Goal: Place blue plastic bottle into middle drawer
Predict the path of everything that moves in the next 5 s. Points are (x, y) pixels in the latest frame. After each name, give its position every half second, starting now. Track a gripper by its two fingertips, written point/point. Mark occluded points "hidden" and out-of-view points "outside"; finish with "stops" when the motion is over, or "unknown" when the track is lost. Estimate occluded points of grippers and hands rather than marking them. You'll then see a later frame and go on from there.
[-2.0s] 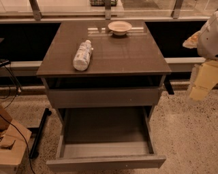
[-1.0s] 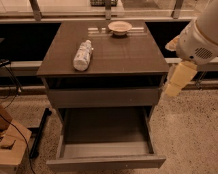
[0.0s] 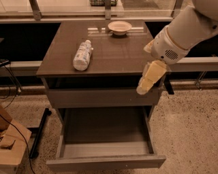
robot gripper with yellow fingers: (140, 91)/(145, 49) (128, 90)/(135, 49) (109, 86)/(120, 46) (103, 82)/(115, 45) (96, 79)/(109, 43) (88, 76)/(103, 43) (78, 75)/(96, 43) (72, 74)/(94, 45) (69, 71)/(93, 46) (66, 68)/(92, 46) (66, 65)/(91, 47)

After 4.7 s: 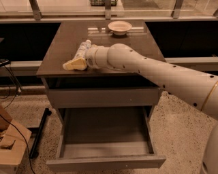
plastic bottle with blue and white label: (83, 56) (83, 53) (84, 50) (86, 49) (94, 47) (99, 42) (100, 43) (100, 54) (98, 87) (94, 112) (94, 124)
robot gripper with yellow fingers: (65, 67)/(91, 47) (67, 64)/(91, 47) (74, 59)/(93, 48) (78, 57)/(95, 47) (87, 54)/(103, 46) (95, 52)/(109, 42) (100, 58)/(111, 42) (105, 73)/(111, 49) (110, 105)/(107, 78) (107, 127)/(102, 102) (106, 136)/(101, 112)

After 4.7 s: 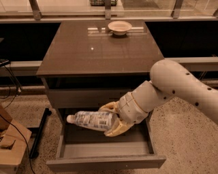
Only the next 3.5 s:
plastic bottle with blue and white label: (93, 121) (94, 125) (95, 129) (96, 135) (100, 139) (103, 141) (106, 142) (108, 143)
robot gripper with yellow fingers: (106, 134)/(100, 109) (106, 137)/(101, 114) (106, 141)/(101, 119) (107, 145)/(102, 124) (110, 149)/(105, 129) (112, 150)/(108, 132) (114, 151)/(112, 135) (115, 151)/(113, 135)

